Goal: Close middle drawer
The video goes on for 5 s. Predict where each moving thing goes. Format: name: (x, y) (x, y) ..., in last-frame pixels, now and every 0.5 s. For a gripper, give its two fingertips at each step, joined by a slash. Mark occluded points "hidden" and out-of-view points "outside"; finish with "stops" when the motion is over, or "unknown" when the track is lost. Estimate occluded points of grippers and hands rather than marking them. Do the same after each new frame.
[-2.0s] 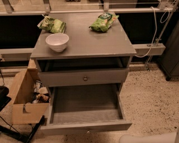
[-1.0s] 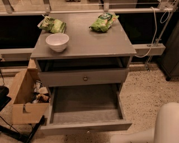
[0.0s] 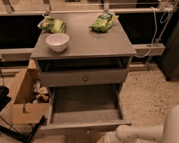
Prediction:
grey wooden drawer: (86, 109) (86, 108) (86, 106) (86, 105) (86, 103) (86, 97) (86, 95) (86, 94) (85, 90) (85, 87) (85, 86)
robot gripper: outside outside outside (98, 137)/(96, 135) (98, 134)/(96, 132) (98, 131)/(96, 128) (98, 125)/(96, 123) (96, 122)/(95, 119) (96, 117)/(95, 115) (97, 113)/(95, 111) (97, 108)/(95, 106)

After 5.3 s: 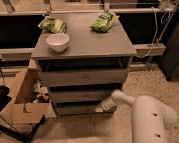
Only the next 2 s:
robot gripper: (96, 112)/(95, 109) (99, 124)/(97, 122) (107, 133)/(104, 131) (116, 131)/(113, 129) (126, 127)/(123, 125)

